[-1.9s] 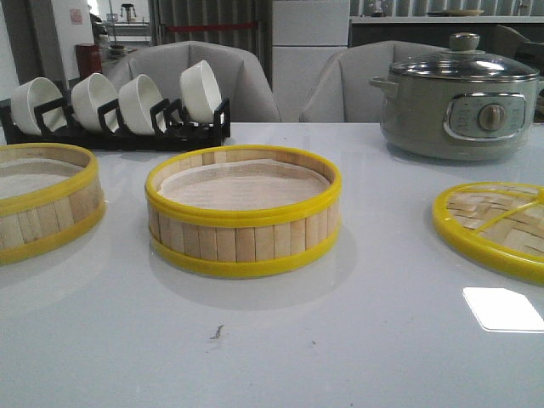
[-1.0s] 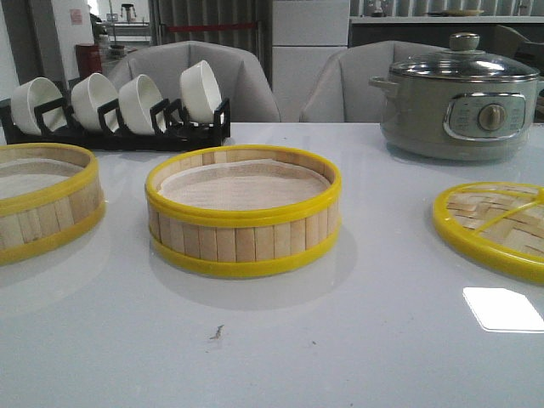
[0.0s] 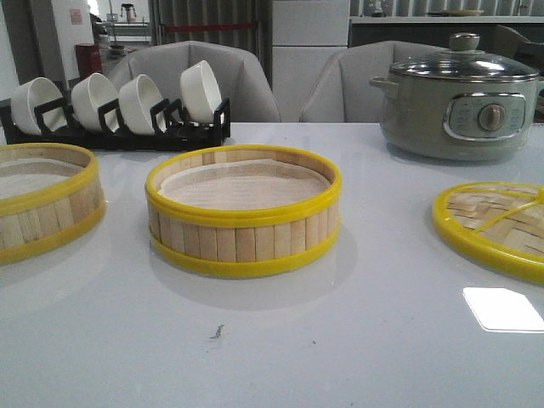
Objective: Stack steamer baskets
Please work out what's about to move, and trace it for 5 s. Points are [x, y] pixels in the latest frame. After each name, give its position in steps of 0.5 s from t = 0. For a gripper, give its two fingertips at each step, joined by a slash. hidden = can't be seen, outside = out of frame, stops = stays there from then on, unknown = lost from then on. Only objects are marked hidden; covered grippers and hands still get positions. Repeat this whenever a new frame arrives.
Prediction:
robot's left gripper: outside outside outside outside outside outside outside outside outside outside/[58, 116] [80, 166]/[125, 166]

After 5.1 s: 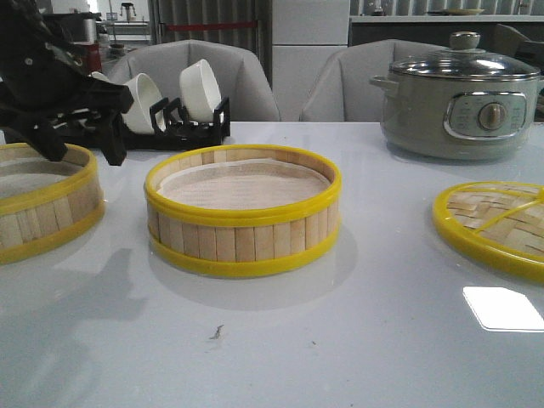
bamboo steamer basket with yellow rims: [10, 203] [11, 202] [31, 180] [209, 148] [248, 158] [243, 159] stops
robot's left gripper: [87, 173]/[131, 174] [101, 200]/[116, 201] [118, 160]/[129, 161] [290, 110]/[302, 111] [339, 166]/[350, 169] [326, 162]/[337, 167] [321, 158]/[340, 166] [314, 99]/[361, 114] outside outside outside

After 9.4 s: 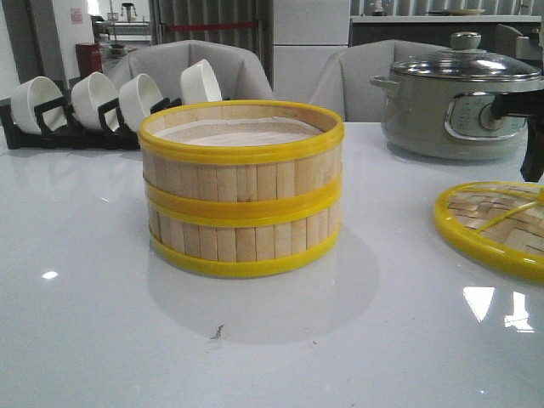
woven steamer lid with yellow rim: [539, 231] [539, 231] [538, 231] [479, 201] [381, 149] [282, 98] [244, 100] [243, 120] stops
robot's right gripper: outside outside outside outside [506, 47]/[531, 47] outside [243, 54]/[264, 56] [248, 58]/[268, 59] [246, 59]/[266, 59] [237, 55]/[270, 56] outside

